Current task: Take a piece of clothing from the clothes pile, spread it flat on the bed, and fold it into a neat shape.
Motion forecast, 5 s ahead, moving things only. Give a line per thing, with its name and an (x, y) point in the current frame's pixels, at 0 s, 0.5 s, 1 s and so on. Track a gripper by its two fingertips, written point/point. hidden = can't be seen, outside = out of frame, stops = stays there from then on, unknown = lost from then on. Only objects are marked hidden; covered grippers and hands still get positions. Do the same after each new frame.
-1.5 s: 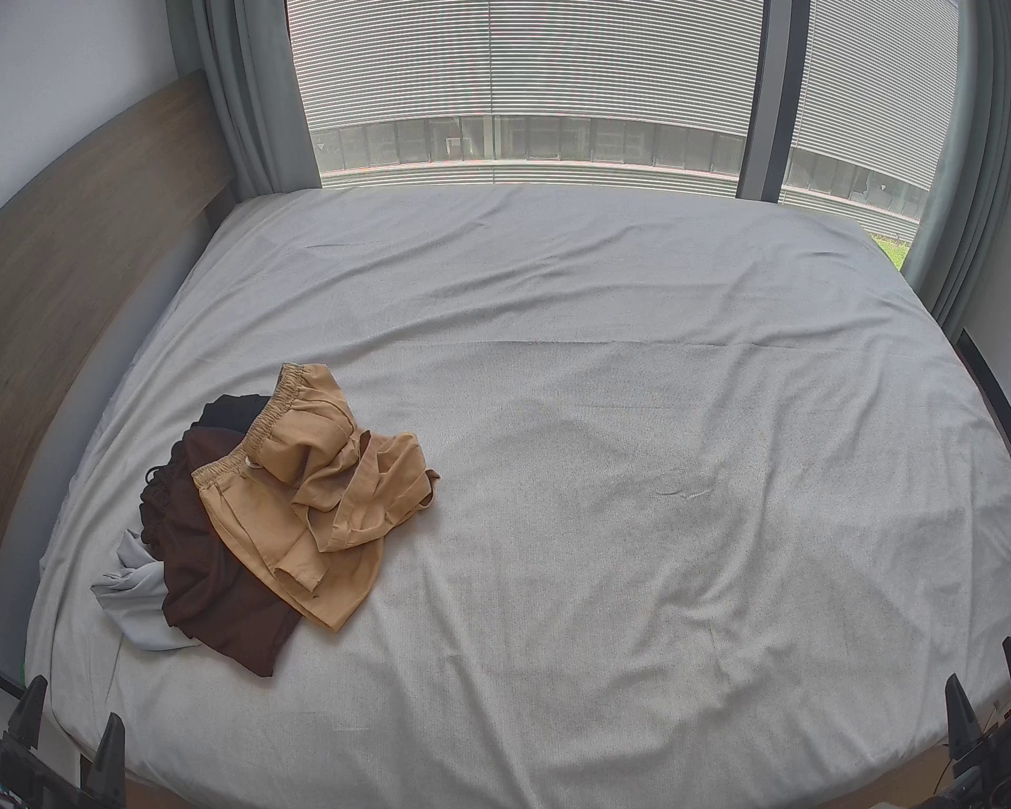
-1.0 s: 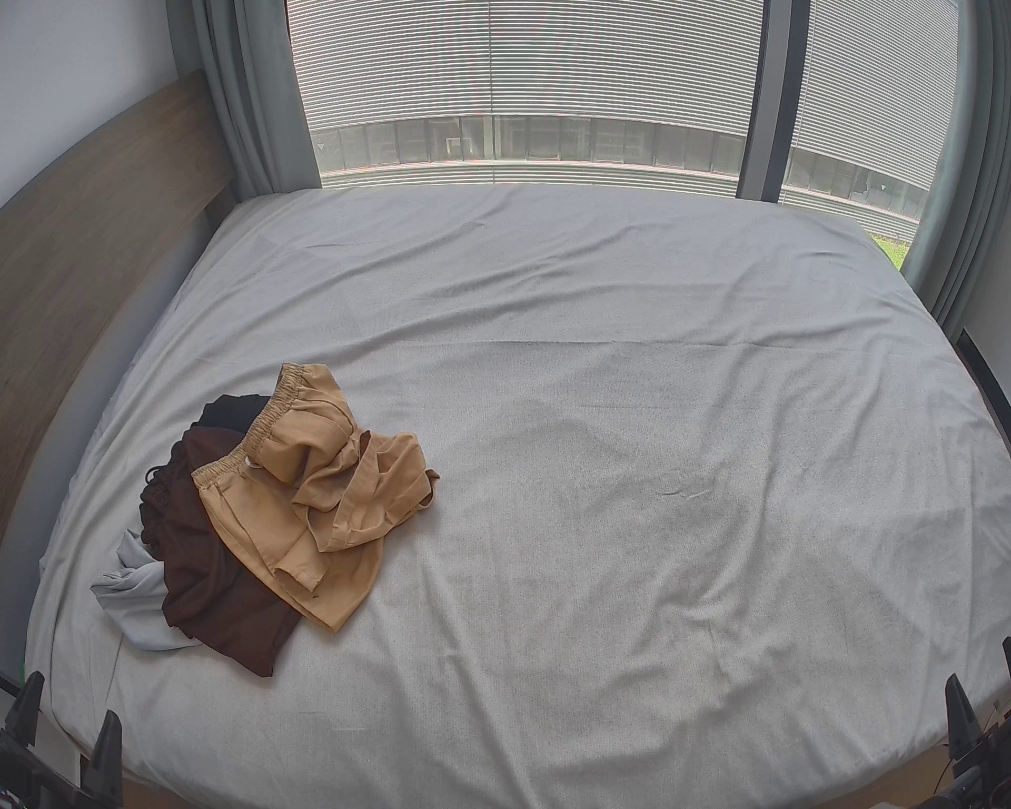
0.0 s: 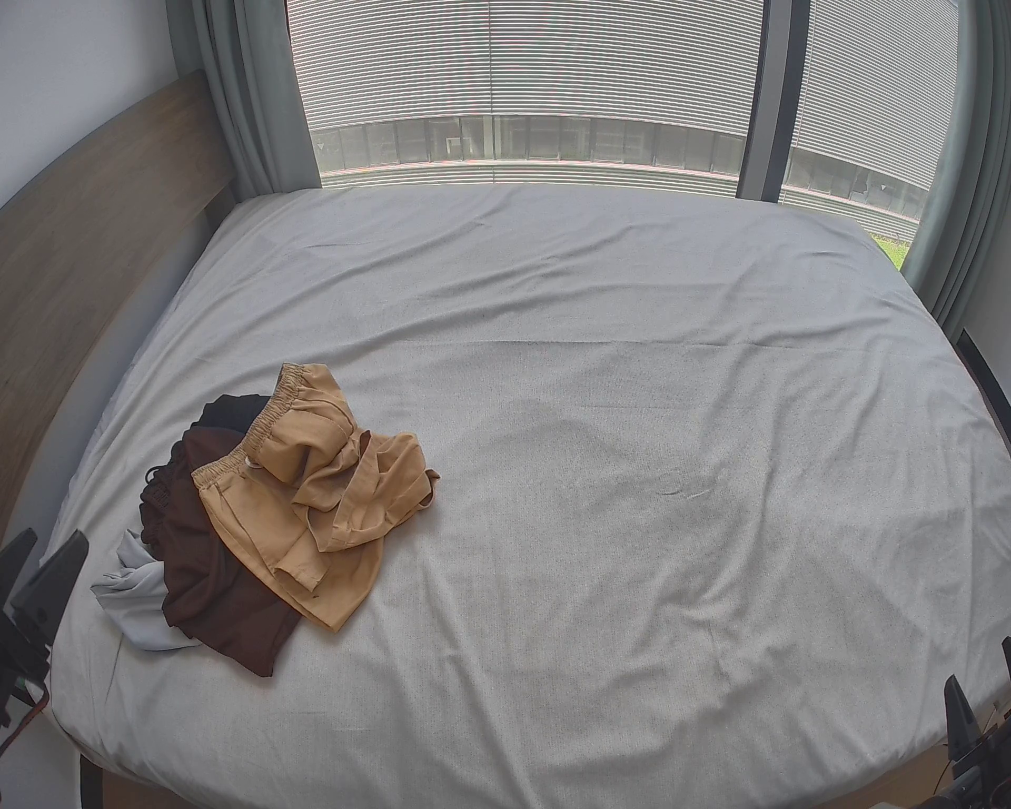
robot's left gripper: (33, 531)/(79, 537) (87, 471)/(142, 444) (126, 428)/(179, 388) (172, 407)/(224, 369) (206, 394)/(258, 360) (218, 397)/(267, 367) (233, 389)/(279, 362) (252, 386)/(297, 361) (276, 397)/(318, 373) (292, 422)/(333, 399) (296, 413)/(337, 392)

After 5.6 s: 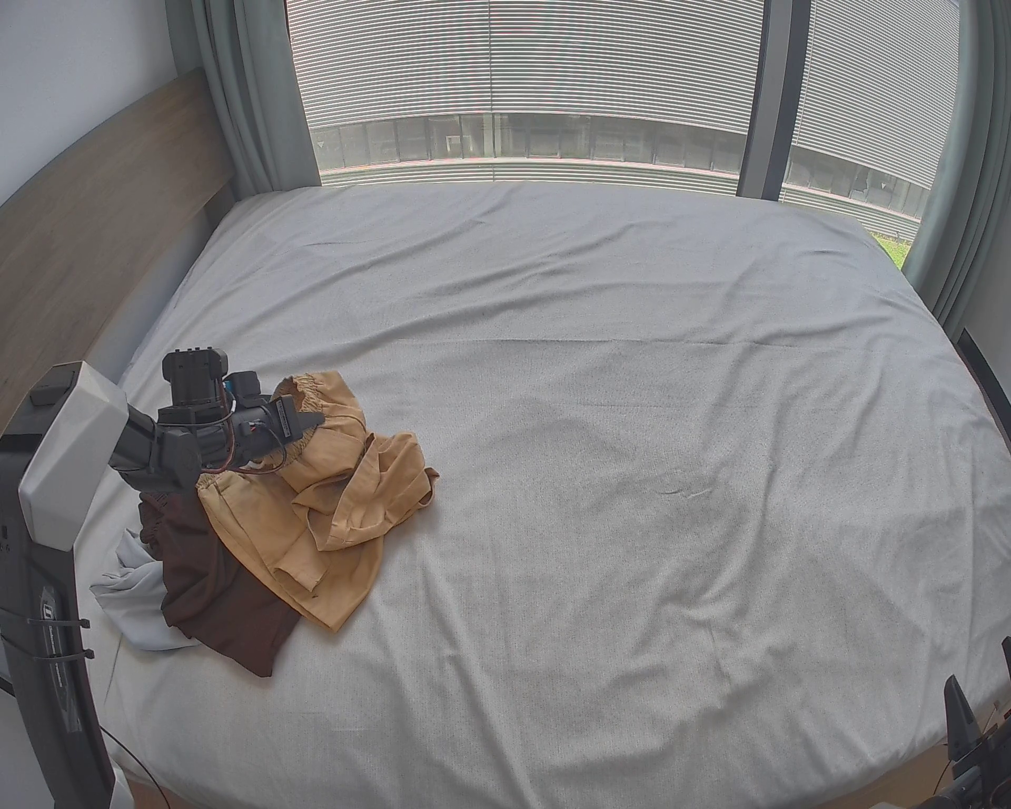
tan drawstring shorts: (316, 498) (316, 498) (320, 497) (324, 496) (359, 489) (407, 485) (478, 488) (549, 492) (610, 496) (653, 498) (692, 492)
robot's left gripper: (318, 417)/(320, 416) (307, 405)/(309, 402) (306, 398)/(307, 395) (314, 382)/(314, 378) (347, 362)/(347, 357) (400, 338)/(399, 333) (450, 323)/(449, 316) (520, 290)/(519, 283) (625, 262)/(624, 254) (702, 255)/(701, 246) (751, 241)/(751, 232)

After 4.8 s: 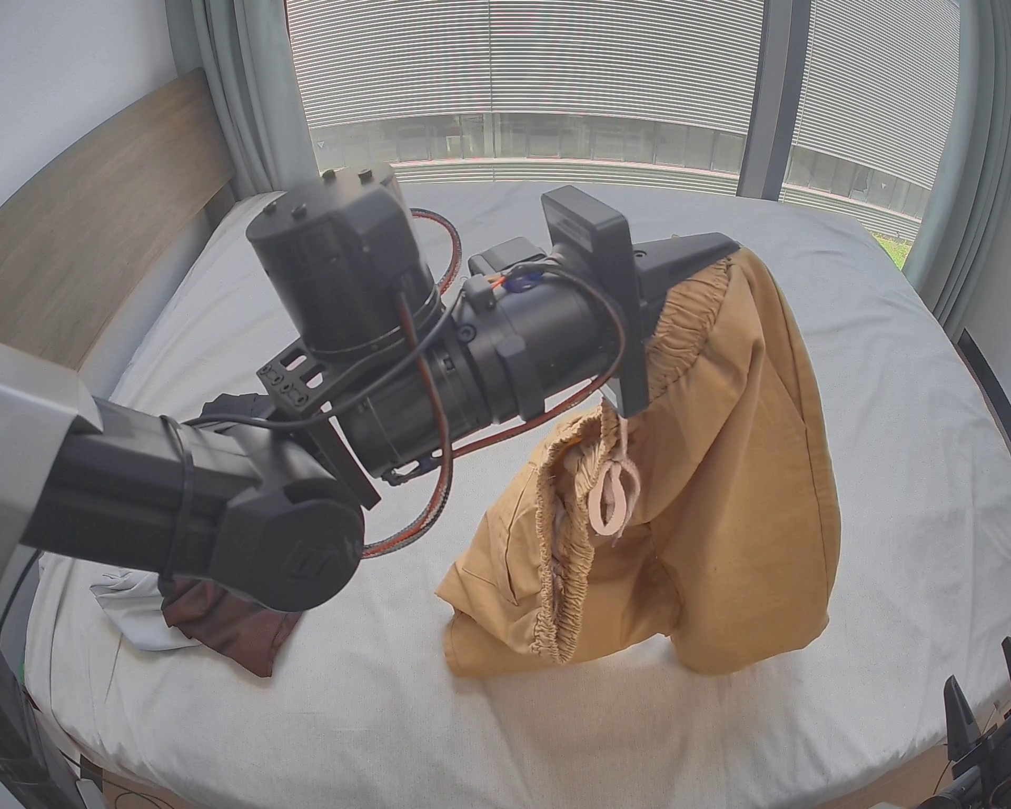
tan drawstring shorts: (679, 495) (717, 488) (636, 501) (576, 516) (556, 535) (553, 554) (550, 562) stops
robot's left gripper: (732, 248)/(732, 240) (756, 217)/(755, 208) (599, 267)/(599, 261) (468, 293)/(469, 288) (425, 389)/(426, 385) (395, 443)/(397, 440) (378, 453)/(381, 451) (384, 459)/(386, 458) (389, 453)/(391, 452) stops
robot's right gripper: (955, 673)/(1007, 637) (955, 673)/(1007, 637) (955, 673)/(1007, 637) (955, 672)/(1007, 637) (955, 672)/(1007, 637) (956, 672)/(1007, 637) (958, 669)/(1009, 637) (990, 642)/outside outside (879, 361)/(914, 379) (790, 405)/(832, 421)

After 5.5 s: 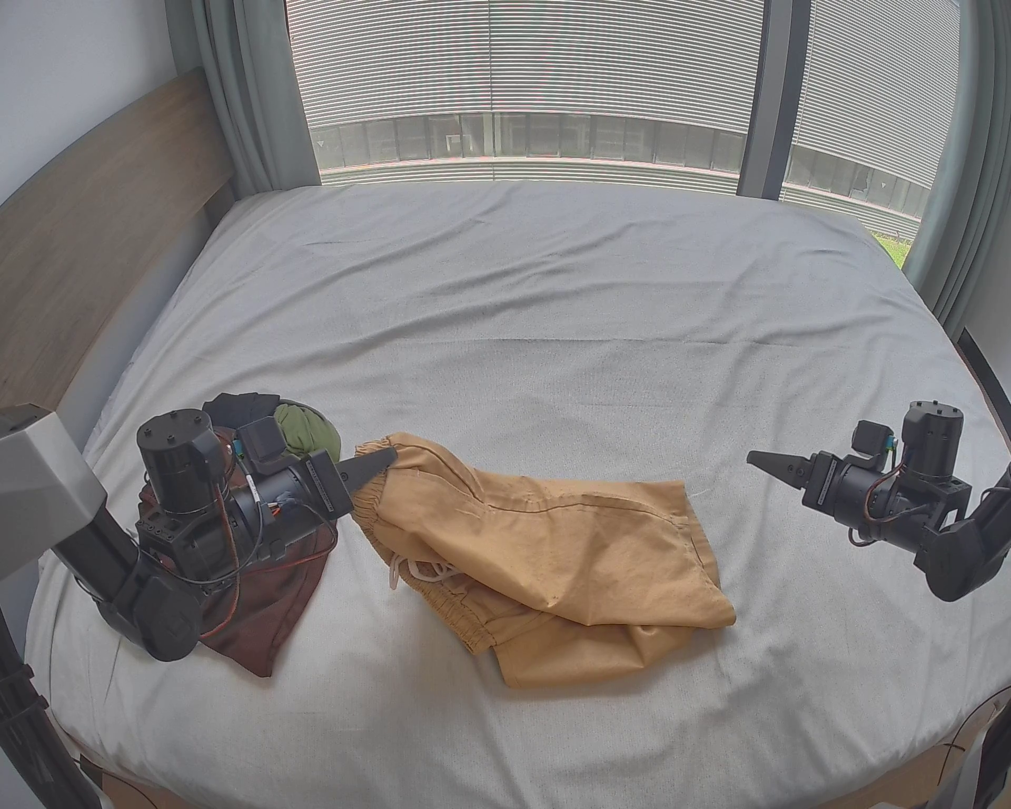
tan drawstring shorts: (548, 562) (548, 562) (548, 562) (548, 562) (548, 562) (548, 561) (548, 561) (548, 561) (548, 560) (547, 554) (552, 534)
robot's left gripper: (389, 452)/(392, 451) (388, 456)/(390, 455) (387, 457)/(390, 456) (387, 458)/(390, 456) (387, 457)/(390, 456) (387, 457)/(390, 455) (388, 456)/(390, 455) (388, 455)/(390, 454) (389, 456)/(392, 455) (389, 443)/(392, 442) (384, 408)/(386, 407)
robot's right gripper: (753, 452)/(793, 470) (704, 490)/(743, 511) (678, 512)/(715, 535) (660, 512)/(697, 535) (645, 504)/(679, 530) (655, 475)/(680, 506) (674, 468)/(694, 500) (664, 481)/(685, 512) (658, 492)/(670, 509) (673, 483)/(674, 484) (711, 432)/(712, 434)

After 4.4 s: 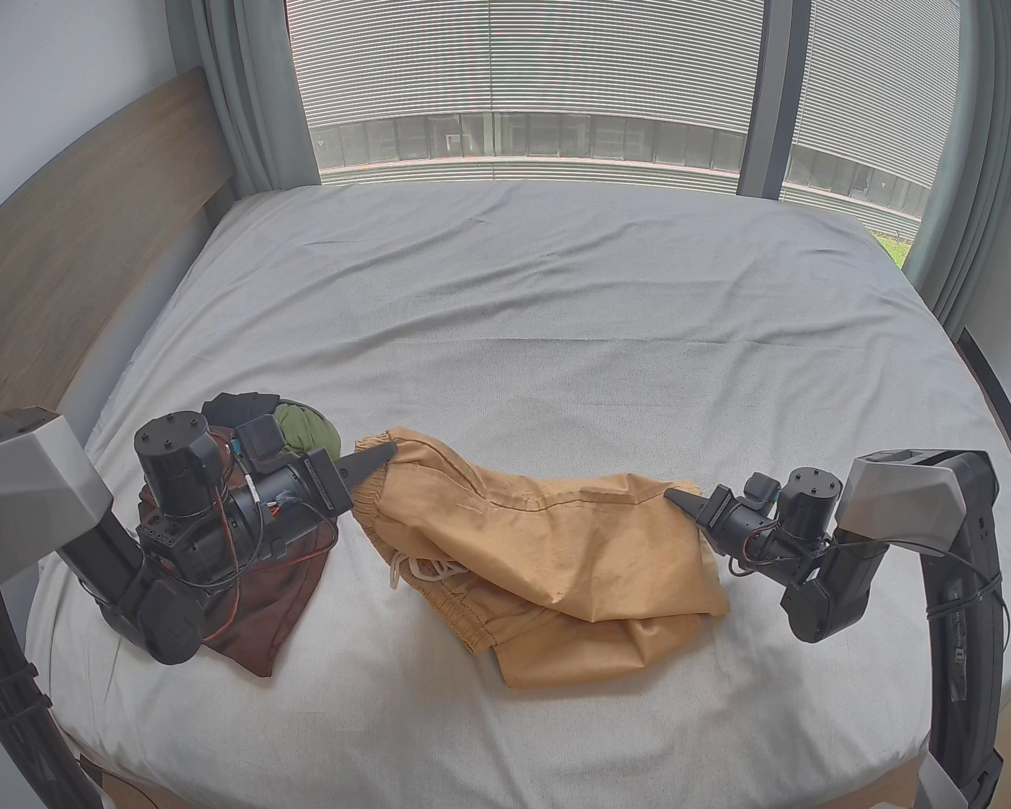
tan drawstring shorts: (547, 558) (551, 538) (556, 518) (566, 502) (576, 491) (579, 484) (578, 479) (574, 478) (568, 481) (561, 488) (565, 491)
robot's left gripper: (389, 447)/(392, 446) (383, 408)/(385, 407) (369, 410)/(371, 409) (346, 409)/(347, 409) (336, 398)/(337, 397) (334, 390)/(335, 389) (329, 371)/(330, 371) (328, 367)/(330, 366) (331, 355)/(333, 355) (352, 361)/(354, 360) (378, 358)/(379, 358)
robot's right gripper: (669, 489)/(670, 491) (703, 442)/(704, 444) (743, 393)/(743, 395) (790, 360)/(790, 361) (825, 343)/(825, 345) (840, 342)/(840, 344) (842, 346)/(842, 348) (836, 356)/(836, 358) (813, 363)/(814, 364) (787, 379)/(787, 380) (769, 377)/(769, 378)

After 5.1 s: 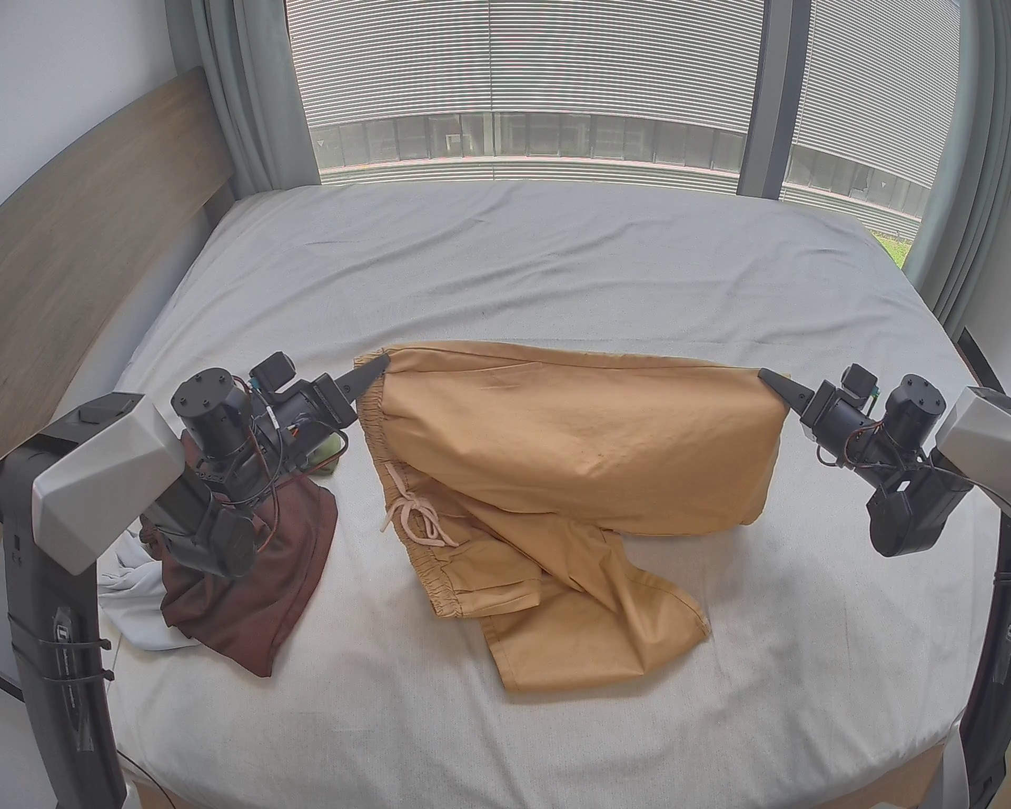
tan drawstring shorts: (566, 491) (562, 495) (558, 498) (551, 506) (549, 514) (546, 522) stops
robot's left gripper: (381, 359)/(383, 358) (389, 361)/(391, 360) (392, 359)/(394, 358) (376, 363)/(405, 345) (370, 381)/(405, 351) (344, 394)/(385, 360) (326, 414)/(373, 380) (329, 520)/(374, 493) (374, 591)/(422, 573) (404, 617)/(453, 601) (422, 617)/(474, 603)
robot's right gripper: (763, 371)/(764, 371) (741, 365)/(741, 365) (732, 361)/(733, 361) (725, 343)/(736, 356) (731, 374)/(749, 391) (728, 436)/(753, 444) (727, 464)/(755, 469) (722, 485)/(751, 484) stops

